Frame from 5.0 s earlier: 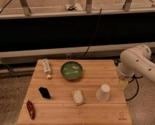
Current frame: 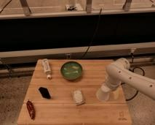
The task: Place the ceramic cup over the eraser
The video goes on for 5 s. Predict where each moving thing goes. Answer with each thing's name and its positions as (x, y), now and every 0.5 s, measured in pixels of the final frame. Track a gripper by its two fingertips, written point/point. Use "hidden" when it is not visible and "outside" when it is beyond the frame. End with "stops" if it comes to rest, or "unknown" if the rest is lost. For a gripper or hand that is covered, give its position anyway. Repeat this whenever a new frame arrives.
robot's right gripper: (114, 99)/(102, 85) (115, 99)/(102, 85) (115, 98)/(102, 85) (115, 98)/(102, 85) (115, 98)/(102, 85) (115, 97)/(102, 85) (115, 97)/(101, 85) (113, 98)/(99, 85) (108, 95)/(100, 89) (104, 92)/(104, 92) (104, 92)/(104, 92)

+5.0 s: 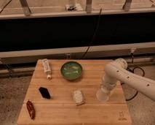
translucent white cup: (103, 93) (99, 93) (94, 92) (90, 91) (86, 91) (82, 90) (77, 89) (73, 89) (69, 88) (65, 87) (60, 87)
robot's right gripper: (104, 92)/(104, 92) (105, 90)/(104, 89) (104, 88)/(103, 87) (101, 86)/(100, 86) (99, 86)/(97, 85) (97, 85)/(94, 85) (92, 84)/(91, 84) (85, 83)/(84, 83) (76, 83)/(75, 83) (65, 84)/(64, 84) (59, 86)/(58, 86)

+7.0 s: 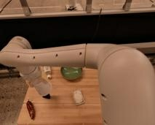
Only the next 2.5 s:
translucent white cup: (43, 87) (39, 86) (39, 86) (41, 88) (43, 90) (43, 92)
robot's right gripper: (41, 86)/(39, 86) (37, 85)/(36, 85) (38, 84)/(36, 84) (38, 86)/(37, 86) (41, 88)/(39, 88) (45, 89)/(37, 92)

